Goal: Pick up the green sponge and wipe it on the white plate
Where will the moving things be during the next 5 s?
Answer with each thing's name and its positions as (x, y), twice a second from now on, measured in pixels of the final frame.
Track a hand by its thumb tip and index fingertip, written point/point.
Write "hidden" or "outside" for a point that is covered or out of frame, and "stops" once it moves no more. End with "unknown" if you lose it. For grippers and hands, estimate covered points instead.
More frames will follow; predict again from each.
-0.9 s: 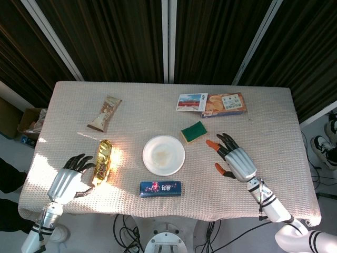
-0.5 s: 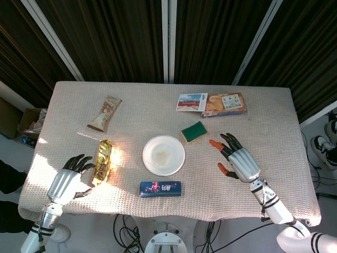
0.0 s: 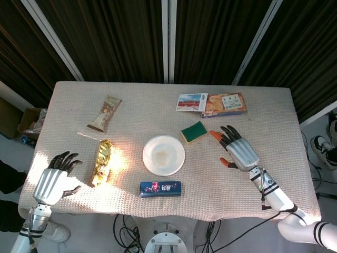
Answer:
green and yellow sponge: (194, 132) (194, 132) (194, 132) (193, 132) (182, 140) (170, 149) (164, 151) (163, 149) (162, 151) (163, 150) (164, 146)
left robot hand: (81, 187)/(82, 162) (76, 189)/(76, 164) (75, 188)/(75, 163) (73, 188)/(73, 163) (71, 189)/(71, 163) (67, 191)/(65, 165) (65, 192)/(63, 167) (64, 193)/(61, 168) stops
right robot hand: (221, 158)/(210, 132) (208, 142)/(190, 122) (201, 139)/(186, 121) (199, 138)/(188, 124) (187, 145)/(177, 132) (173, 151)/(162, 143) (168, 150)/(156, 147) (168, 147)/(157, 144) (168, 150)/(159, 145) (168, 149)/(159, 144) (169, 146)/(161, 140)

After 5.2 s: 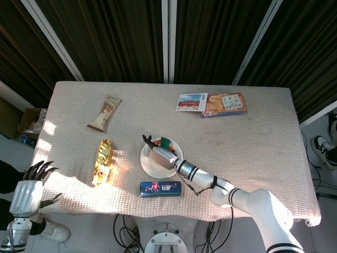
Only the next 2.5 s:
green and yellow sponge: (164, 147) (163, 141) (163, 139) (158, 144) (170, 134) (192, 122)
right robot hand: (169, 147)/(161, 141) (169, 141)/(161, 135) (169, 138)/(161, 132) (163, 144)/(154, 137) (175, 134)/(167, 127) (195, 122)/(188, 114)

